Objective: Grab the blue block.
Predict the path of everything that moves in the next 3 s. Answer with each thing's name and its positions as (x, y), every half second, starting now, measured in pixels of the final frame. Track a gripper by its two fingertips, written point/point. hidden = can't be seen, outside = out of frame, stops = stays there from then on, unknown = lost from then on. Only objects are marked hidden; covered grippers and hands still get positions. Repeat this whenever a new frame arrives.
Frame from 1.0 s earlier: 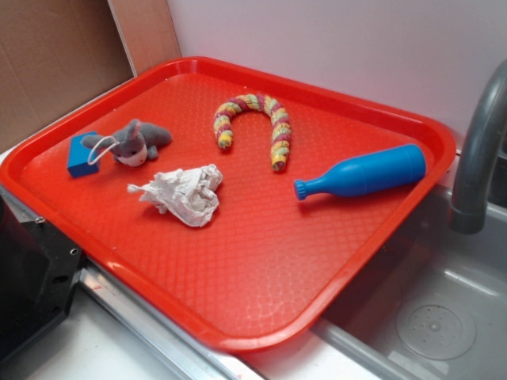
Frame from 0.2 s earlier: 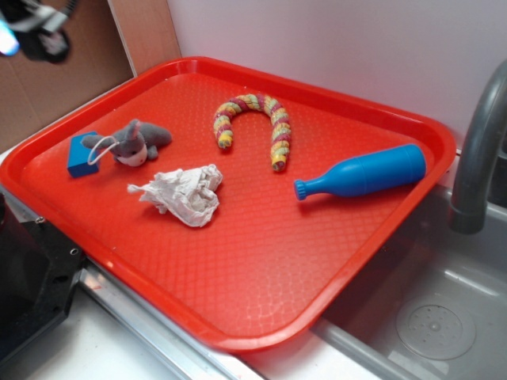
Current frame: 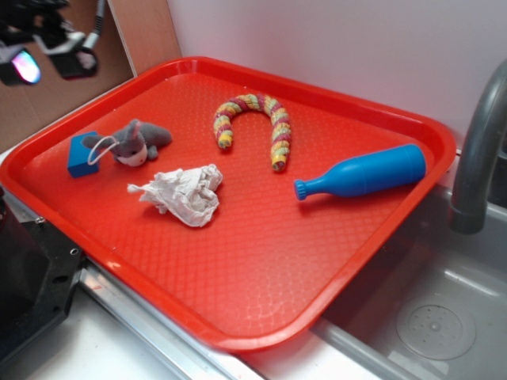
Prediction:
blue block: (82, 154) (82, 154) (82, 156) (95, 149) (95, 120) (90, 62) hidden
gray plush animal: (132, 143) (132, 143) (126, 165) (130, 167) (127, 170) (121, 175) (121, 175)
robot's right gripper: (38, 84)/(84, 80) (76, 121)/(126, 113) (52, 159)/(106, 157) (78, 160)/(128, 161) (62, 164)/(96, 167) (126, 47)/(157, 50) outside

